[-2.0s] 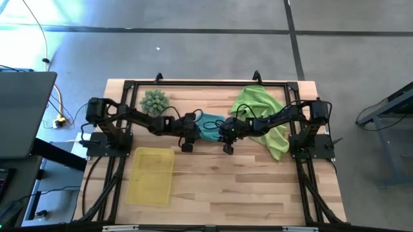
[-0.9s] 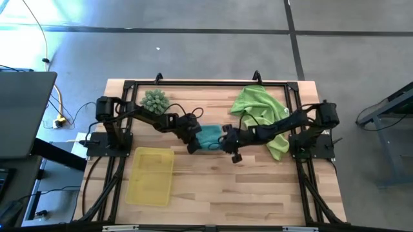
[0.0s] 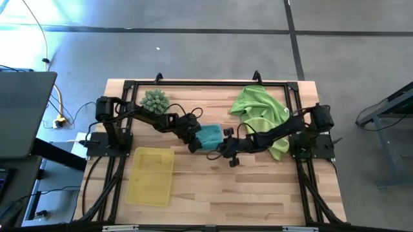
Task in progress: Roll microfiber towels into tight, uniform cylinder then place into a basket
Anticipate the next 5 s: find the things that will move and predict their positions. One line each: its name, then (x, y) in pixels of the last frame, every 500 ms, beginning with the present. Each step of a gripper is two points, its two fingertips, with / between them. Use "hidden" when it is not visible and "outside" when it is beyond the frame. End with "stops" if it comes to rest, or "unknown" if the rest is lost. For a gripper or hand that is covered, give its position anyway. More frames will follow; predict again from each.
robot's left gripper: (201, 149)/(201, 150) (200, 148)/(201, 150) (200, 148)/(201, 150) (196, 141)/(197, 145) (201, 140)/(200, 145) (199, 143)/(199, 147) stops
robot's right gripper: (219, 149)/(218, 145) (217, 146)/(217, 139) (215, 143)/(214, 136) (215, 141)/(215, 140) (216, 141)/(216, 141) (216, 143)/(217, 141) (225, 147)/(223, 143) (221, 146)/(220, 142) (216, 143)/(215, 137) (214, 142)/(214, 136) (215, 142)/(215, 141)

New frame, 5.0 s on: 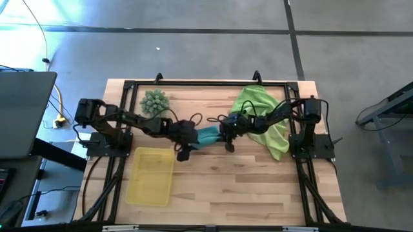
robot's left gripper: (199, 144)/(199, 149) (198, 139)/(199, 144) (198, 142)/(198, 145) (197, 141)/(198, 143) (197, 141)/(198, 143) (198, 141)/(199, 143) (197, 138)/(198, 141) (200, 136)/(200, 142) (196, 136)/(198, 141) (198, 139)/(198, 141) (198, 139)/(199, 140)
robot's right gripper: (215, 142)/(215, 141) (215, 141)/(215, 141) (220, 141)/(219, 137) (222, 145)/(220, 140) (219, 141)/(218, 137) (218, 140)/(217, 133) (216, 137)/(216, 132) (217, 137)/(217, 137) (215, 138)/(215, 137) (221, 142)/(221, 137) (217, 140)/(217, 135)

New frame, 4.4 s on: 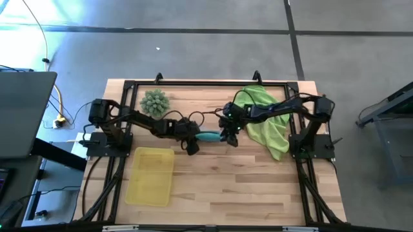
teal microfiber towel: (206, 136) (205, 135) (204, 135) (203, 134) (204, 134) (204, 133) (205, 133) (203, 140) (183, 161) (164, 176) (154, 185)
robot's left gripper: (197, 139)/(198, 141) (198, 139)/(199, 141) (198, 139)/(199, 141) (194, 131)/(195, 137) (206, 133)/(206, 139) (205, 131)/(206, 136) (205, 134)/(206, 136) (205, 141)/(205, 141) (186, 164)/(186, 165) (150, 182)/(150, 182) (151, 188)/(151, 189)
robot's right gripper: (221, 141)/(220, 137) (218, 141)/(217, 135) (213, 140)/(213, 135) (214, 138)/(214, 133) (213, 137)/(214, 134) (213, 137)/(214, 134) (219, 140)/(220, 136) (231, 130)/(232, 125) (235, 128)/(237, 124) stops

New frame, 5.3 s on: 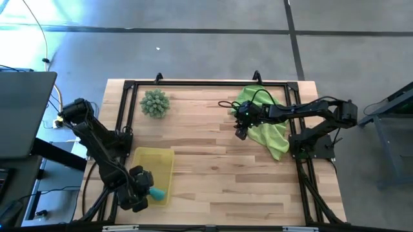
light green microfiber towel: (268, 133) (268, 133) (268, 133) (268, 133) (268, 133) (269, 134) (270, 135) (270, 135) (270, 135) (267, 136) (243, 140)
robot's left gripper: (149, 192)/(149, 194) (145, 192)/(146, 199) (162, 177)/(162, 183) (189, 138)/(190, 145) (203, 130)/(205, 137) (206, 130)/(208, 136) (206, 129)/(209, 136) (206, 129)/(209, 136) (207, 131)/(208, 138) (207, 133)/(208, 139) (210, 130)/(211, 137)
robot's right gripper: (233, 127)/(235, 123) (233, 127)/(235, 123) (234, 127)/(235, 123) (233, 127)/(235, 123) (231, 125)/(233, 121) (243, 130)/(246, 127) (251, 130)/(254, 127) (249, 127)/(251, 125) (250, 134)/(256, 129) (249, 135)/(250, 135) (231, 136)/(231, 136)

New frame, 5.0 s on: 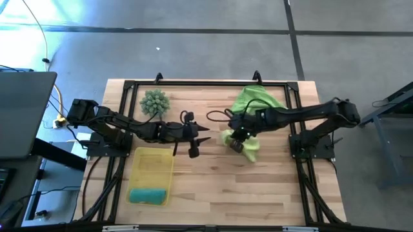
light green microfiber towel: (243, 140) (226, 137) (218, 133) (217, 128) (217, 133) (217, 141) (218, 148) (220, 153) (217, 160) (210, 163) (209, 164)
robot's left gripper: (210, 130)/(211, 137) (211, 127)/(213, 134) (211, 125)/(213, 132) (208, 116)/(212, 122) (209, 114)/(213, 119) (215, 126)/(216, 130) (214, 134)/(215, 137) (214, 142)/(214, 142) (200, 152)/(200, 152) (191, 172)/(191, 172) (196, 170)/(196, 170)
robot's right gripper: (231, 136)/(231, 136) (224, 122)/(224, 122) (221, 116)/(221, 116) (220, 114)/(220, 114) (219, 122)/(219, 122) (219, 133)/(219, 133) (218, 137)/(218, 137) (223, 146)/(223, 146) (229, 151)/(229, 151) (224, 157)/(224, 157) (229, 153)/(229, 149)

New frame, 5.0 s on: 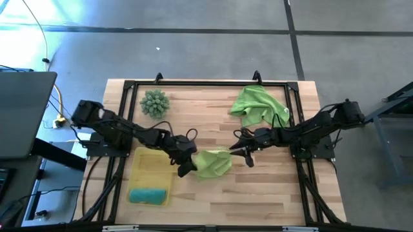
light green microfiber towel: (209, 164) (209, 162) (210, 161) (210, 160) (210, 160) (209, 159) (208, 157) stops
robot's left gripper: (196, 170)/(196, 170) (201, 173)/(201, 173) (198, 179)/(198, 179) stops
robot's right gripper: (229, 153)/(229, 149) (219, 156)/(218, 150) (217, 141)/(217, 135) (216, 145)/(216, 138) (207, 153)/(206, 147) (206, 142)/(206, 136) (204, 145)/(204, 139) (204, 145)/(203, 139) (201, 141)/(201, 137) (201, 142)/(200, 139) (200, 141)/(199, 136)

